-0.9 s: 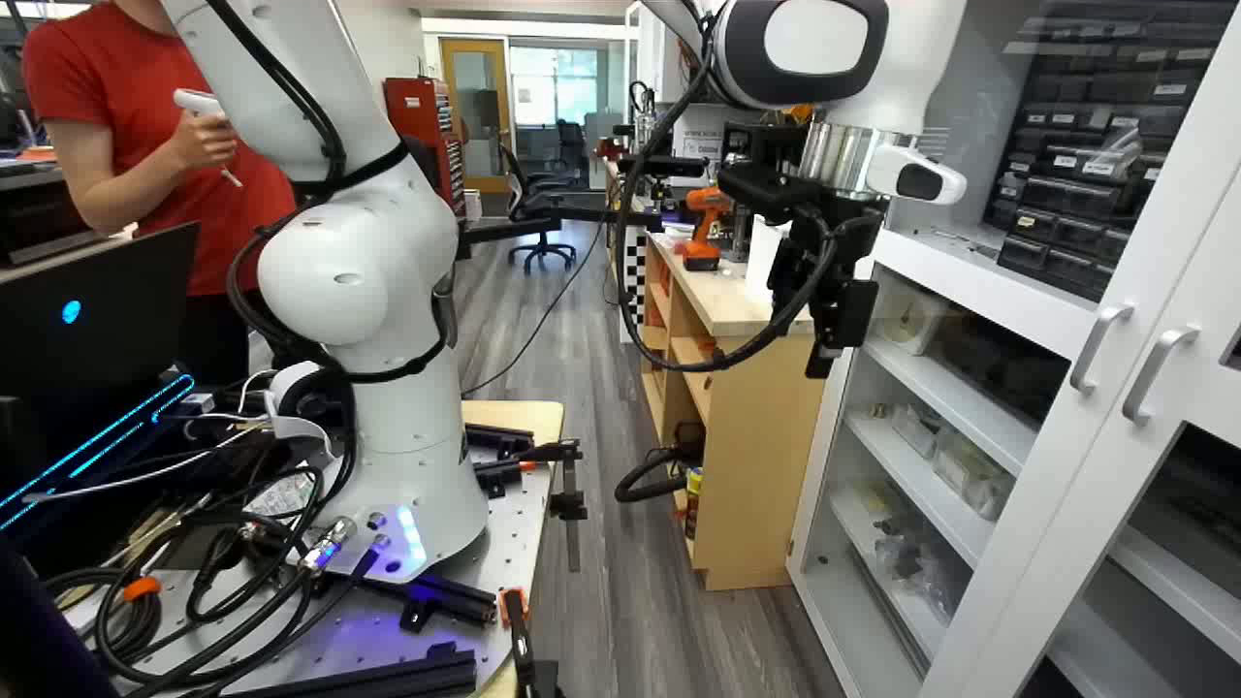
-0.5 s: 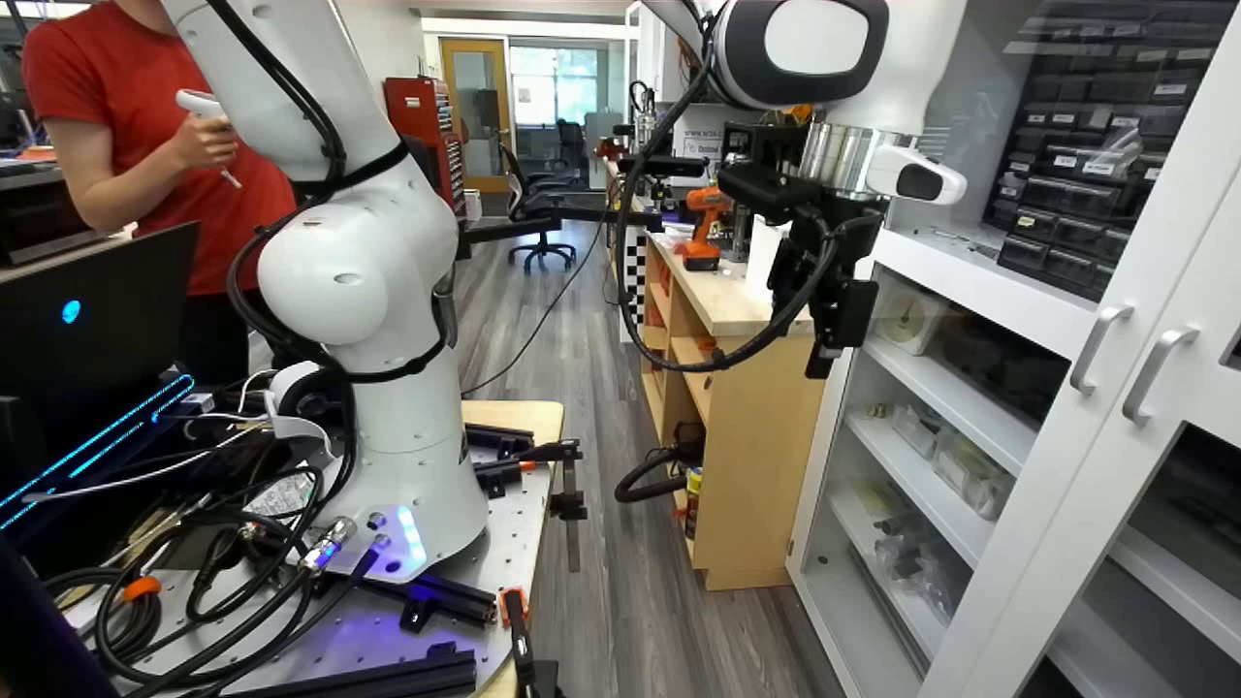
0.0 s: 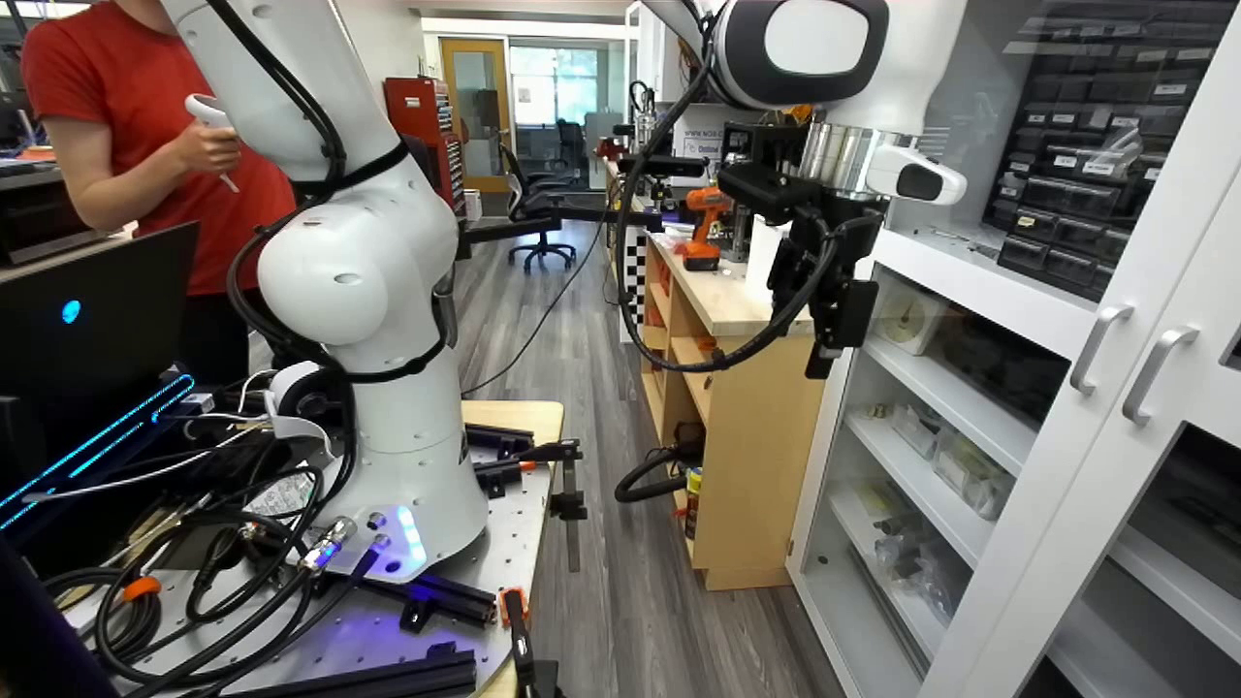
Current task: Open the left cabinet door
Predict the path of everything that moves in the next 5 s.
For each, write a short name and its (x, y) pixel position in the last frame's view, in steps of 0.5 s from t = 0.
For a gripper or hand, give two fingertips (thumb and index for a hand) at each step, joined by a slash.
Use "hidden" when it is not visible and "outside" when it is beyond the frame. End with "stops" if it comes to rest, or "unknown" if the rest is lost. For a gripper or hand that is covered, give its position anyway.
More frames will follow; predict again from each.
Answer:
operator's hand: (211, 120)/(237, 132) (220, 108)/(244, 117) (243, 117)/(266, 127) (274, 133)/(297, 142) (275, 124)/(299, 131) (231, 89)/(257, 95) (254, 98)/(279, 104) (280, 112)/(305, 120) (307, 127)/(330, 135) (316, 123)/(338, 132) (320, 118)/(342, 126)
gripper: (816, 377)/(779, 339) (835, 367)/(794, 332) (893, 332)/(847, 304) (940, 313)/(895, 286) (964, 322)/(918, 295) (963, 326)/(917, 298) (965, 332)/(918, 304) (994, 326)/(942, 300) (1030, 324)/(972, 299) (1074, 325)/(1008, 303) (1116, 330)/(1044, 307)

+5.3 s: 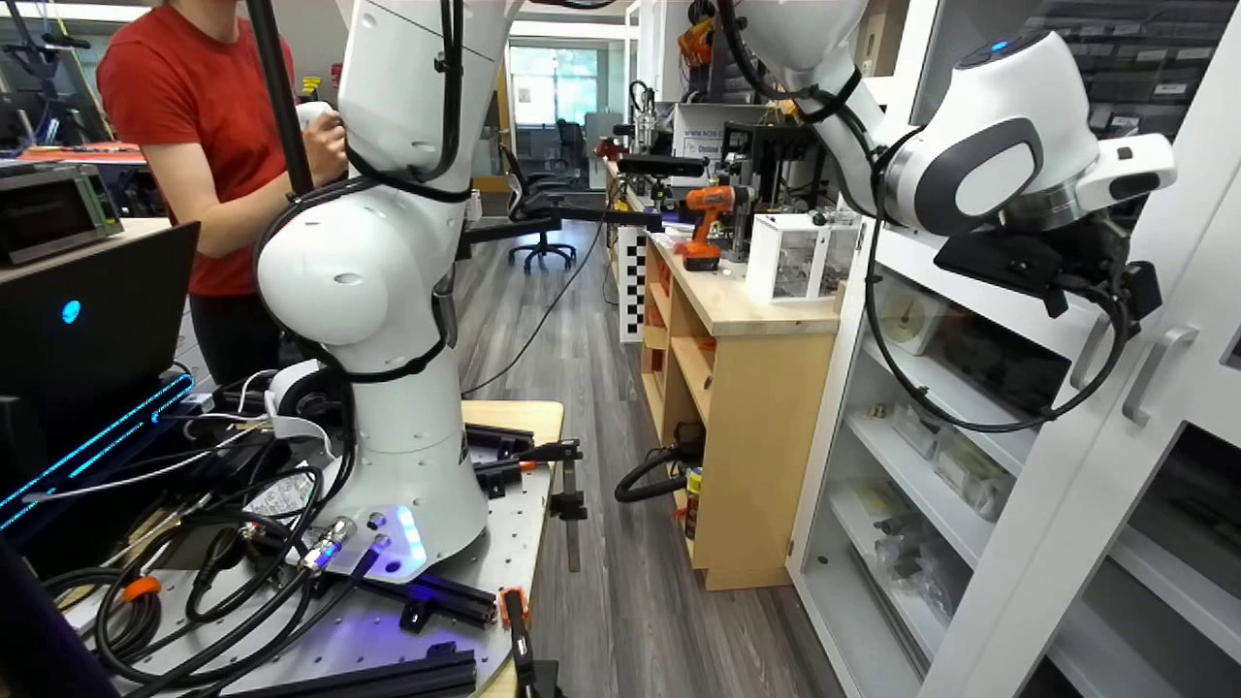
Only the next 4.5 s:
white cabinet door with glass panes: (985, 316) (985, 316) (985, 316) (984, 316) (971, 318) (939, 320) (904, 318) (884, 316) stops
operator's hand: (318, 114)/(341, 120) (308, 106)/(332, 112) (281, 96)/(305, 101) (238, 83)/(264, 87) (200, 70)/(227, 74) (182, 55)/(209, 60) (180, 44)/(206, 49) (177, 37)/(203, 43) (163, 33)/(189, 39) (148, 29)/(175, 35)
gripper: (1128, 334)/(1061, 314) (1123, 337)/(1091, 328) (1112, 334)/(1098, 330) (1109, 333)/(1095, 329) (1090, 333)/(1077, 328) (997, 329)/(986, 325) (926, 322)/(917, 318) (880, 317)/(873, 312) (867, 312)/(854, 304) (878, 293)/(841, 280)

